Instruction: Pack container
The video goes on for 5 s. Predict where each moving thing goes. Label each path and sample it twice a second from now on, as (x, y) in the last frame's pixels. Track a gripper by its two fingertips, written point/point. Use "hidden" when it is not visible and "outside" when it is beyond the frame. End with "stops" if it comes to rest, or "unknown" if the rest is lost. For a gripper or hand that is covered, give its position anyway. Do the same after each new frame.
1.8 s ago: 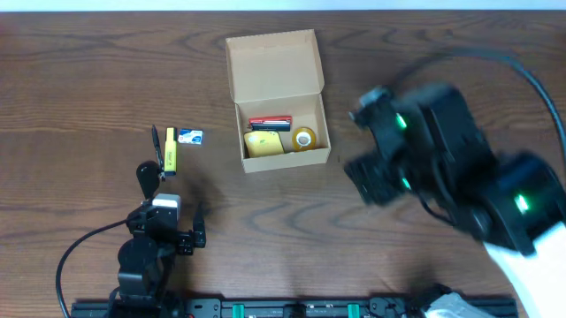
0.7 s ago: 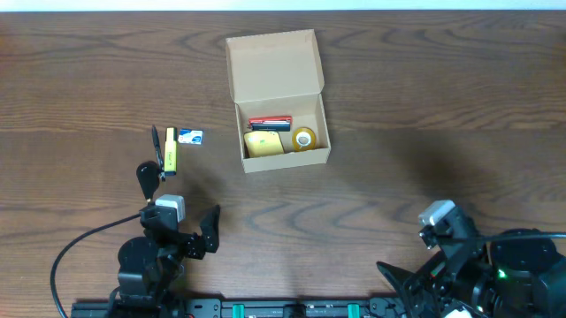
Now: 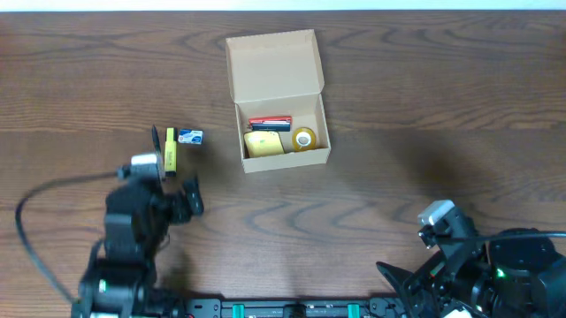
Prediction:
robot's left gripper: (150, 180)/(195, 175) (165, 137)/(207, 135) (176, 131)/(215, 130) (179, 132)/(217, 131) (179, 133)/(216, 132) (176, 133)/(214, 130) (175, 136)/(214, 136) (176, 136)/(213, 137) (181, 134)/(211, 135) (186, 136)/(205, 137) (184, 127)/(202, 127)

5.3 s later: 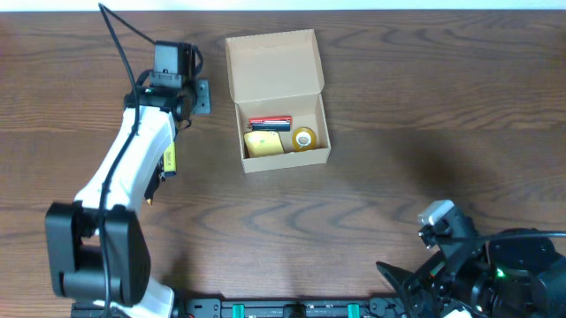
open cardboard box: (278, 101) (278, 101) (278, 101) (278, 101) (278, 101) (286, 102) (293, 103) (297, 105) stops
yellowish tape roll: (303, 139) (303, 139) (303, 139) (303, 139) (303, 139) (306, 143) (308, 146) (308, 150) stops
robot's left gripper: (183, 90)/(203, 90) (220, 85)/(240, 84) (253, 92)/(273, 93) (269, 103)/(289, 106) (273, 108)/(293, 108) (290, 99)/(308, 94) (307, 111)/(324, 107) (290, 111)/(310, 113) (305, 128)/(322, 135) (306, 124)/(323, 131) (310, 124)/(327, 131)

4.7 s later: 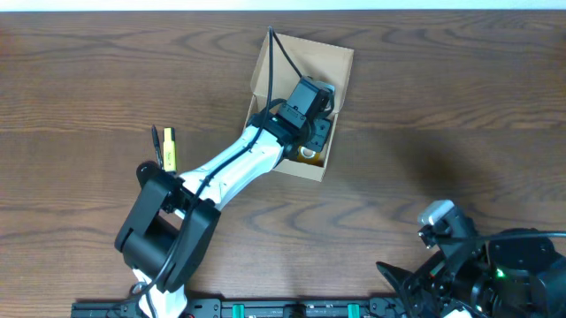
open cardboard box: (298, 106) (298, 106) (299, 107) (299, 107) (299, 107) (299, 107) (299, 107) (299, 107) (293, 101) (289, 101) (282, 101)
small blue and white box: hidden hidden hidden hidden (317, 138) (317, 138) (317, 138) (317, 138) (315, 127) (313, 127) (307, 126)
red and black stapler: hidden hidden hidden hidden (285, 126) (285, 126) (285, 126) (285, 126) (282, 122) (278, 123) (272, 123)
robot's left gripper: (308, 123)/(325, 130) (310, 124)/(327, 131) (307, 123)/(330, 131) (302, 113)/(324, 120) (252, 122)/(279, 129) (236, 131)/(263, 135) (222, 124)/(249, 126) (233, 125)/(251, 127) (248, 130)/(248, 130) (245, 133)/(246, 133) (237, 134)/(238, 134)

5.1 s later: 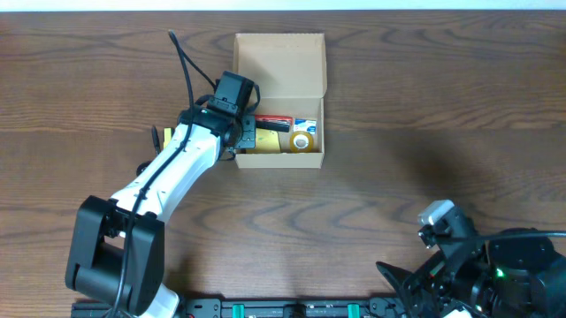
open cardboard box: (280, 101) (268, 102) stops
small blue and white box: (305, 126) (294, 127) stops
red and black stapler: (271, 123) (259, 125) stops
yellow sticky note pad: (262, 141) (250, 143) stops
yellowish tape roll: (302, 142) (290, 144) stops
robot's left gripper: (235, 133)/(236, 133) (224, 135)/(224, 135) (213, 133)/(233, 133) (195, 110)/(215, 110) (146, 172)/(184, 166) (138, 191)/(177, 175) (115, 196)/(153, 177) (115, 189)/(155, 180) (123, 181)/(158, 177) (128, 178)/(158, 173) (128, 181)/(153, 176)

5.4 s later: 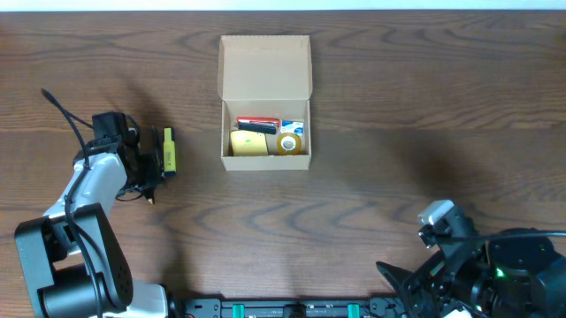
black correction tape dispenser: (148, 179) (146, 178) (145, 177) (134, 163) hidden hidden (245, 119) (244, 122) (242, 131) (239, 135) (237, 137)
robot's left gripper: (129, 182)/(153, 176) (132, 186)/(152, 176) (134, 184)/(149, 176) (131, 177)/(144, 170) (145, 78)/(162, 78) (227, 72)/(242, 77) (244, 118)/(258, 119) (239, 123)/(254, 125) (240, 131)/(254, 132) (233, 134)/(247, 135) (227, 133)/(253, 134)

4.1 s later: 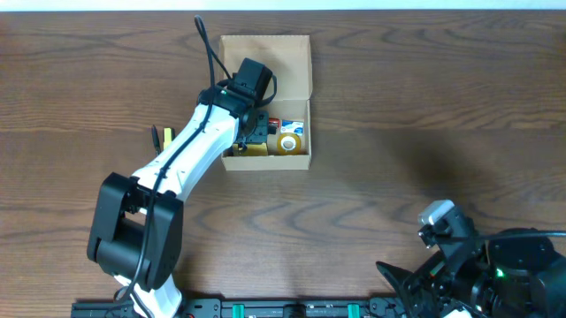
yellow highlighter: (169, 151) (169, 151) (169, 151) (169, 151) (169, 151) (169, 151) (169, 151) (169, 151) (170, 145) (173, 117) (177, 88)
robot's left gripper: (239, 132)/(253, 133) (233, 134)/(247, 134) (227, 133)/(253, 134) (223, 72)/(252, 79) (139, 96)/(170, 95) (159, 134)/(184, 131) (163, 142)/(185, 139) (164, 144)/(185, 141) (164, 148)/(181, 145) (169, 146)/(176, 145) (174, 82)/(181, 82)

